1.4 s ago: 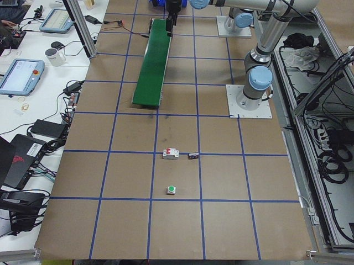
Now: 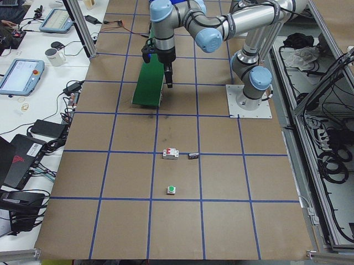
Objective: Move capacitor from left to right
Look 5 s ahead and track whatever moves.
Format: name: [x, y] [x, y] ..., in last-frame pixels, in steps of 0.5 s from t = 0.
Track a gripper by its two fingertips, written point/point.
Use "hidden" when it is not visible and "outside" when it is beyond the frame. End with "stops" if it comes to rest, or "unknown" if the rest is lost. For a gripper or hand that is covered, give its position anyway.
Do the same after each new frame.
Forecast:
dark cylindrical capacitor: [194, 156] [194, 156] [194, 156] [194, 156] [194, 156] [194, 156] [194, 156] [194, 156] [194, 156] [188, 147] [175, 123]
robot's left gripper: [171, 90]/[170, 78] [172, 129]/[171, 115] [174, 151]/[174, 136] [183, 158]/[182, 142] [187, 157]/[186, 142] [187, 160]/[186, 145] [191, 162]/[190, 147] [193, 161]/[192, 152] [193, 159]/[193, 154] [192, 156]/[192, 150] [179, 131]/[179, 126]

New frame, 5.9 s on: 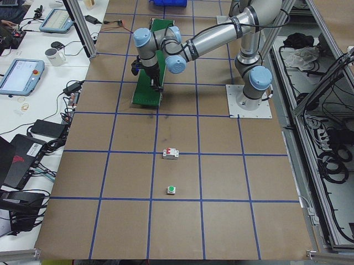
dark cylindrical capacitor: [158, 88] [151, 83] [147, 83] [144, 84] [145, 84] [147, 84] [149, 83] [151, 80] [152, 74] [153, 69] [154, 64]
robot's left gripper: [158, 89]/[159, 85] [153, 84]/[154, 80] [147, 85]/[148, 81] [144, 86]/[145, 82] [145, 86]/[146, 83] [147, 87]/[148, 84] [149, 88]/[149, 84] [149, 76]/[151, 68] [163, 53]/[164, 43] [169, 33]/[170, 23] [170, 30]/[172, 20]
robot's right gripper: outside outside outside outside outside outside outside outside [170, 1]/outside [167, 14]/[167, 7] [165, 20]/[166, 13]

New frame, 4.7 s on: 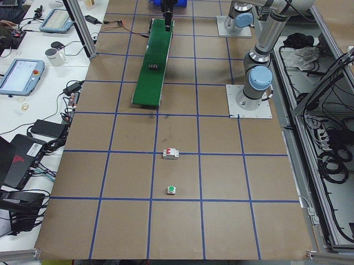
dark cylindrical capacitor: [154, 67] [155, 63] [155, 59] [156, 55] [157, 50] [158, 47] [158, 44] [159, 40] [160, 36] [161, 32] hidden
robot's left gripper: [168, 32]/[169, 21] [171, 30]/[172, 20] [172, 27]/[173, 15] stops
robot's right gripper: [166, 15]/[167, 8] [165, 23]/[165, 17] [164, 25]/[164, 21] [164, 26]/[163, 22] [162, 27]/[163, 23] [162, 27]/[163, 23] [161, 28]/[163, 24] [161, 32]/[163, 27] [162, 34]/[164, 29] [163, 34]/[164, 29] [162, 26]/[162, 24]

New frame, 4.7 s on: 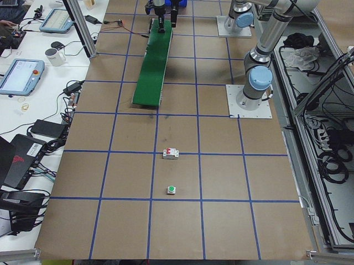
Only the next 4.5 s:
robot's right gripper: [163, 33]/[164, 29] [162, 20]/[162, 17] outside outside outside outside outside outside outside outside

